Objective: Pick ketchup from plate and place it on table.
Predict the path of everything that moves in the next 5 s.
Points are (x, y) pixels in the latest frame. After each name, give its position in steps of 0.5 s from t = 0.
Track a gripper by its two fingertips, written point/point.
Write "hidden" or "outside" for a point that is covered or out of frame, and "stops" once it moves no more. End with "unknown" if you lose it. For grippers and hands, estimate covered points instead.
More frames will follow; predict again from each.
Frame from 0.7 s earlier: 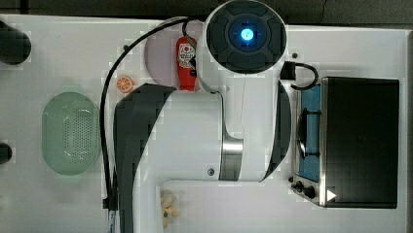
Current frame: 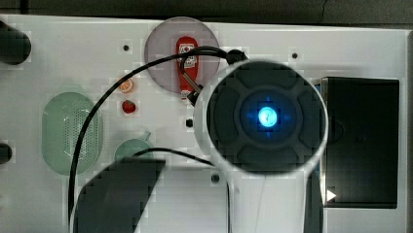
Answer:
red ketchup bottle: (187, 66) (187, 66) (187, 66) hidden hidden hidden hidden hidden (189, 68) hidden (240, 46)
gripper: (240, 144)/(206, 108) (225, 115)/(195, 91) (216, 102)/(185, 89) (206, 90)/(177, 85) (209, 77)/(182, 74) (207, 68)/(180, 65) (201, 68)/(178, 66) (198, 67)/(180, 66) (201, 71)/(182, 69) (212, 53)/(188, 45) (247, 78)/(221, 67)

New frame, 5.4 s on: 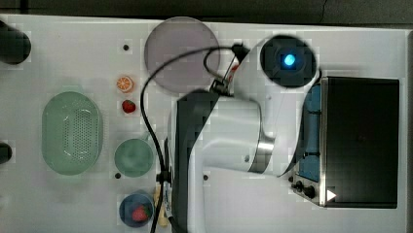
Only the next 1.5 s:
red ketchup bottle: (247, 76) (228, 115) (221, 135) hidden
gripper: (246, 111)/(224, 100) (231, 129)/(211, 118) (227, 150)/(209, 140) (230, 154)/(205, 140)

